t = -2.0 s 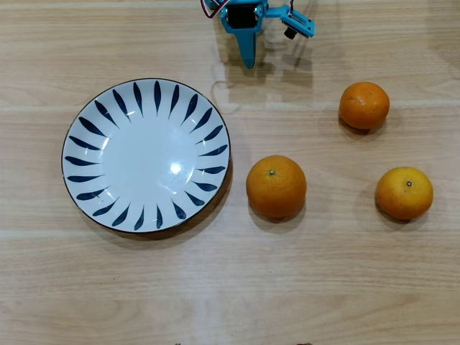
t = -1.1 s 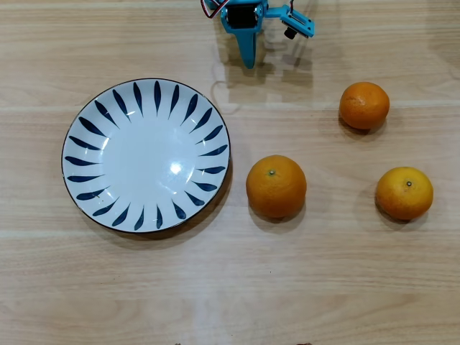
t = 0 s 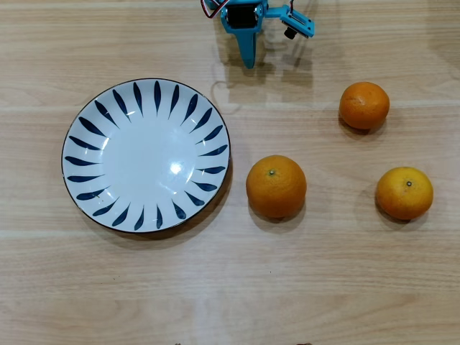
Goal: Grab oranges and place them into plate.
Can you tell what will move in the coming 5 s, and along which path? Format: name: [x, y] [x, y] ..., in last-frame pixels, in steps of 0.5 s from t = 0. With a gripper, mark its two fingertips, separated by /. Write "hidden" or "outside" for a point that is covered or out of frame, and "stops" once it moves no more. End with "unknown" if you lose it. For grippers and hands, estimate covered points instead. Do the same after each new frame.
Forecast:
small dark orange: [364, 106] [364, 106] [364, 106] [364, 106] [364, 106] [364, 106] [364, 106] [365, 106] [352, 108] [294, 112] [238, 118]
gripper: [249, 68]/[249, 68] [249, 65]/[249, 65] [271, 56]/[271, 57] outside outside [363, 9]/[314, 25] [396, 84]/[351, 104] [385, 100]/[349, 114] [365, 103]/[335, 115] [263, 112]/[227, 119] [181, 117]/[142, 115]

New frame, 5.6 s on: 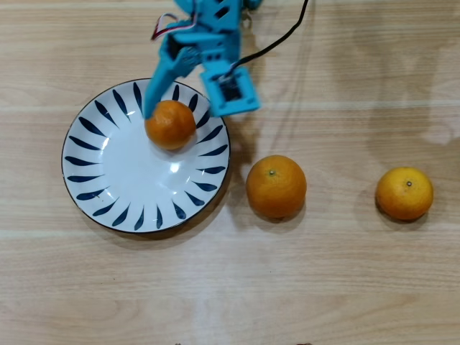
medium yellowish orange: [404, 193] [404, 193] [404, 193] [404, 193] [404, 193] [404, 193] [401, 189] [357, 170] [240, 148] [142, 147] [132, 154]
gripper: [211, 118]/[167, 123] [340, 81]/[308, 94] [432, 143]/[385, 169] [442, 169]/[396, 196] [444, 186]/[399, 213] [437, 195]/[397, 217] [429, 197]/[396, 214] [390, 173]/[357, 190] [251, 153]/[210, 165] [180, 148]/[115, 159] [261, 142]/[217, 156]

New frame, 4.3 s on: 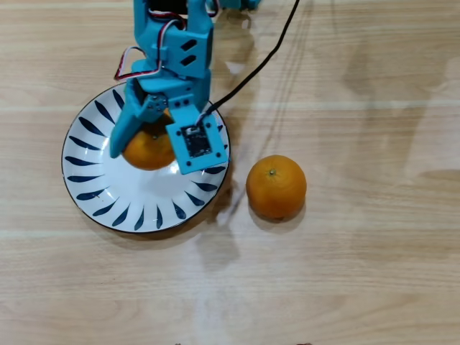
medium yellowish orange: [149, 142] [132, 154] [132, 155] [132, 155] [132, 155] [132, 155] [132, 155] [132, 155] [132, 155] [128, 159] [123, 163]
large orange: [276, 186] [276, 186] [276, 186] [276, 186] [277, 188] [277, 188] [277, 189] [285, 186] [257, 161] [222, 166] [187, 171]
gripper: [178, 149]/[132, 156] [203, 149]/[140, 163] [318, 145]/[256, 163] [308, 179]/[252, 195] [294, 185]/[238, 196] [294, 183]/[241, 192] [305, 188]/[261, 198] [312, 185]/[267, 198] [283, 162]/[235, 174] [188, 140]/[134, 141] [193, 138]/[130, 141]

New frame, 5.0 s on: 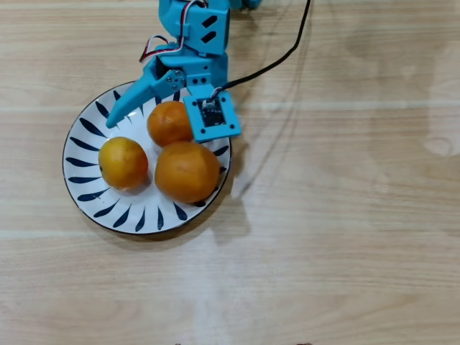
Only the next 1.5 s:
medium yellowish orange: [123, 163] [126, 160] [129, 158] [131, 156]
gripper: [193, 138]/[130, 141] [250, 105]/[233, 110] [252, 81]/[252, 81] [246, 80]/[246, 80]

